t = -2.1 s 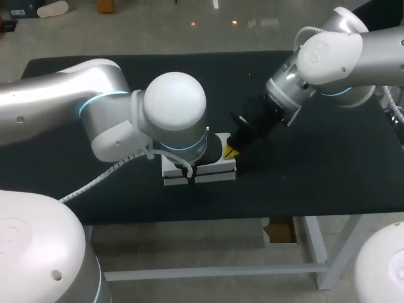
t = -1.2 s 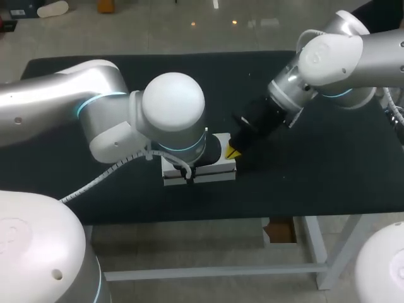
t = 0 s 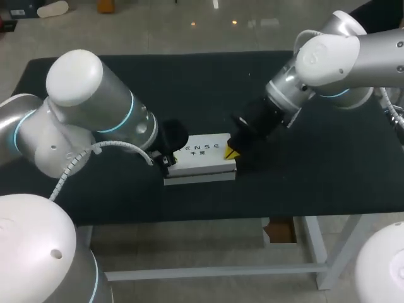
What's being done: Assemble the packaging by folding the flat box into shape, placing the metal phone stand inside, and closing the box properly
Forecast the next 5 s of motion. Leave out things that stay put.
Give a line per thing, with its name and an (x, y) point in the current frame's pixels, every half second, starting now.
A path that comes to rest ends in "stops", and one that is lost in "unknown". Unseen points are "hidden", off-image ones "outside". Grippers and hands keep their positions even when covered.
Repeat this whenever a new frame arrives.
robot's left gripper: (172, 160) (173, 164) (173, 166) (172, 167) (173, 166) (171, 168) (171, 169) (177, 166) (175, 175) (180, 173) (191, 186)
robot's right gripper: (230, 156) (230, 157) (230, 159) (230, 162) (230, 161) (232, 163) (232, 166) (242, 139) (268, 116) (270, 117) (283, 111)

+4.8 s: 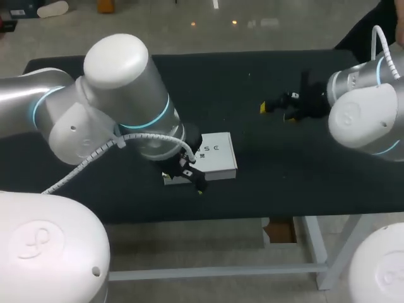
white cardboard box: (199, 158) (199, 158) (199, 158) (199, 158) (197, 152) (194, 141) (191, 122) (189, 105) (187, 93) (186, 89) (186, 89)
robot's left gripper: (187, 181) (197, 189) (201, 192) (202, 188) (197, 177) (192, 162) (188, 140) (186, 122) (181, 108) (181, 105) (164, 108)
robot's right gripper: (278, 113) (286, 111) (288, 107) (292, 108) (295, 107) stops

